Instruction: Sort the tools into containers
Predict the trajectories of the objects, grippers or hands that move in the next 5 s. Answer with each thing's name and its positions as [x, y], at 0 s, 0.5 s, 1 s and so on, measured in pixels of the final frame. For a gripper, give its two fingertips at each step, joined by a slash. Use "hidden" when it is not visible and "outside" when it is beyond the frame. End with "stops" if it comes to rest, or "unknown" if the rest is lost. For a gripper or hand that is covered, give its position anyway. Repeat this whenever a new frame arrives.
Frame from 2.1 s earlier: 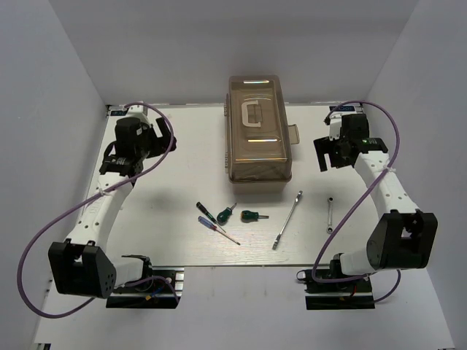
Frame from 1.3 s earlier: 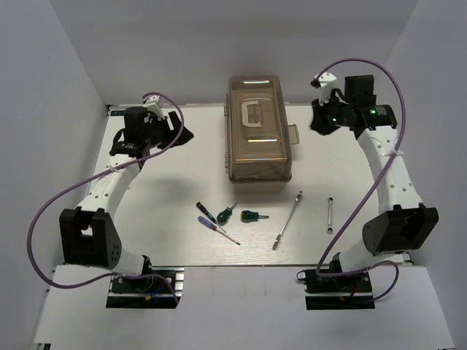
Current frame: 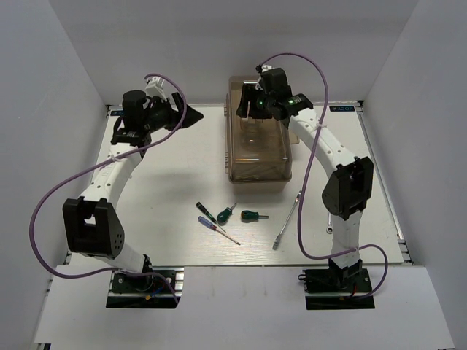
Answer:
robot's left gripper: [189, 117]/[202, 115] [189, 104]/[202, 102] [196, 105]/[207, 102] [213, 102]/[222, 100] [227, 104]/[236, 101] [229, 98]/[236, 94] [234, 105]/[241, 100] [236, 105]/[243, 100] [240, 107]/[246, 103] [244, 110]/[250, 106] [246, 112]/[248, 110]
robot's right gripper: [238, 113]/[253, 113] [234, 115]/[248, 118] [234, 113]/[243, 117] [237, 112]/[243, 116] [238, 111]/[243, 115] [238, 112]/[243, 116] [238, 111]/[243, 115] [238, 111]/[243, 115] [238, 111]/[242, 114] [240, 112]/[246, 117] [287, 105]/[296, 109]

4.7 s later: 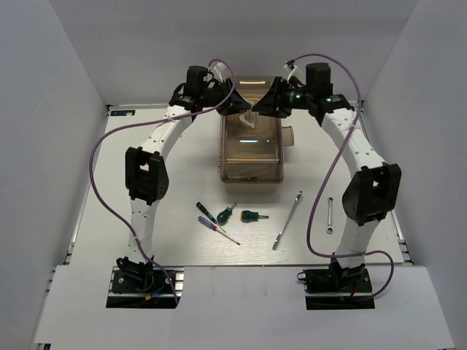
translucent brown toolbox: [252, 130] [252, 130] [252, 130] [249, 129] [241, 128] [238, 130] [233, 137] [231, 141] stops
robot's left gripper: [246, 111]/[250, 108] [246, 112]/[248, 111] [246, 112]/[248, 110] [241, 111]/[242, 110] [192, 111]/[194, 110] [173, 126]/[184, 118] [153, 135]/[165, 127] [145, 134]/[164, 129] [153, 164]/[170, 160] [158, 178]/[170, 175] [166, 184]/[172, 182]
robot's right gripper: [253, 109]/[259, 112] [296, 120]/[306, 125] [288, 142]/[296, 146] [288, 141]/[288, 141] [299, 135]/[300, 135] [305, 131]/[314, 134] [320, 140]/[326, 140] [312, 202]/[311, 183] [302, 237]/[292, 218] [293, 236]/[282, 220] [285, 226]/[285, 226]

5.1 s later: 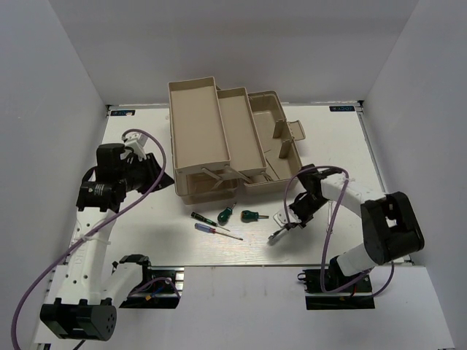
long silver wrench: [293, 220] [291, 164] [279, 131] [270, 150] [266, 159] stops
short silver wrench: [330, 215] [330, 215] [330, 215] [330, 215] [330, 215] [330, 215] [330, 216] [323, 168] [286, 139] hidden hidden
robot's left gripper: [168, 181]/[173, 180] [191, 169]/[195, 169] [228, 176]/[234, 181] [242, 194]/[253, 205] [244, 204]/[252, 212] [244, 202]/[253, 211] [246, 204]/[255, 213] [243, 206]/[256, 221] [238, 213]/[248, 229] [241, 209]/[250, 226] [244, 207]/[251, 224]
robot's right gripper: [287, 225]/[287, 225] [286, 166]/[286, 166] [273, 126]/[273, 126] [273, 137]/[279, 137] [333, 177]/[342, 177] [327, 211]/[337, 210] [331, 216]/[331, 216] [324, 174]/[324, 174] [286, 136]/[286, 136] [265, 140]/[276, 137] [273, 144]/[284, 142]

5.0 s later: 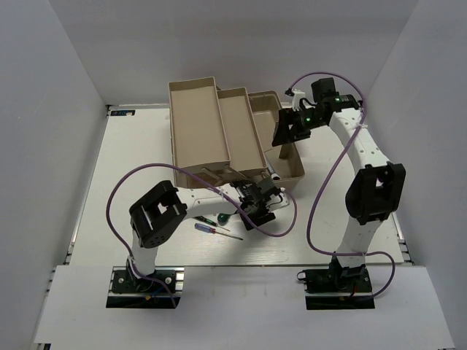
stubby green screwdriver: [227, 217] [226, 214] [226, 214] [226, 214] [226, 214] [226, 214] hidden hidden hidden [255, 217] hidden
robot's left gripper: [244, 207]/[251, 224] [265, 208]/[269, 217] [261, 136]/[271, 142] [242, 135]/[252, 139] [222, 111]/[247, 118] [166, 194]/[175, 191] [158, 217]/[172, 212] [177, 223]/[190, 218] [187, 222]/[201, 217] [195, 223]/[207, 219] [202, 228]/[209, 225]
robot's right gripper: [273, 144]/[284, 142] [297, 141]/[297, 141] [329, 149]/[330, 149] [295, 180]/[299, 169] [276, 221]/[268, 198] [237, 219]/[227, 202] [226, 224]/[216, 210] [224, 221]/[215, 210] [229, 223]/[223, 217] [249, 234]/[243, 226] [259, 191]/[261, 182]

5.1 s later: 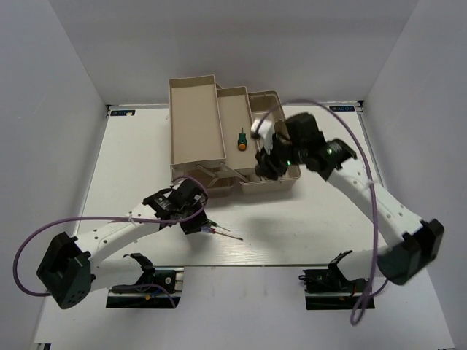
blue-handled screwdriver: [217, 232] [217, 232] [217, 232] [218, 232] [216, 237] [214, 243] [222, 213] [224, 141] [195, 128] [189, 130] [188, 130]
robot's left gripper: [200, 229]/[209, 224] [194, 235]/[203, 226] [196, 235]/[204, 227] [199, 232]/[206, 223] [198, 233]/[205, 225] [202, 234]/[205, 231] [213, 211]/[217, 208] [218, 103]/[222, 101] [183, 108]/[189, 105] [154, 103]/[178, 92] [131, 161]/[155, 148]
robot's right gripper: [257, 172]/[261, 164] [242, 138]/[248, 135] [243, 148]/[252, 144] [250, 155]/[258, 152] [254, 154]/[262, 151] [258, 152]/[266, 151] [266, 162]/[266, 162] [273, 192]/[274, 177] [241, 213]/[241, 204] [210, 217]/[215, 200] [211, 228]/[217, 212]

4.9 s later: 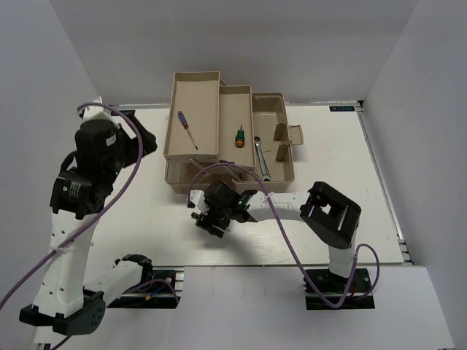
blue-handled screwdriver: [188, 130] [188, 130] [188, 130] [188, 130] [188, 130] [188, 130] [188, 130] [188, 130] [188, 129] [193, 135] [217, 131]
thin black and green screwdriver: [209, 222] [209, 222] [227, 230] [215, 157] [204, 129] [202, 144] [201, 148] [201, 148] [201, 147] [212, 149] hidden
robot's left gripper: [128, 148]/[153, 135] [128, 177]/[151, 162] [142, 214]/[161, 197] [159, 207]/[173, 192] [156, 203]/[172, 188] [152, 214]/[169, 198] [155, 217]/[167, 206] [151, 221]/[165, 207] [152, 224]/[165, 208] [178, 235]/[185, 221] [194, 217]/[196, 207]
robot's right gripper: [211, 231]/[216, 214] [204, 226]/[207, 217] [221, 234]/[221, 233] [217, 169]/[217, 168] [199, 127]/[200, 126] [205, 141]/[209, 133] [208, 205]/[205, 192] [196, 195]/[194, 181] [187, 191]/[185, 181] [198, 190]/[198, 190] [206, 179]/[206, 179]

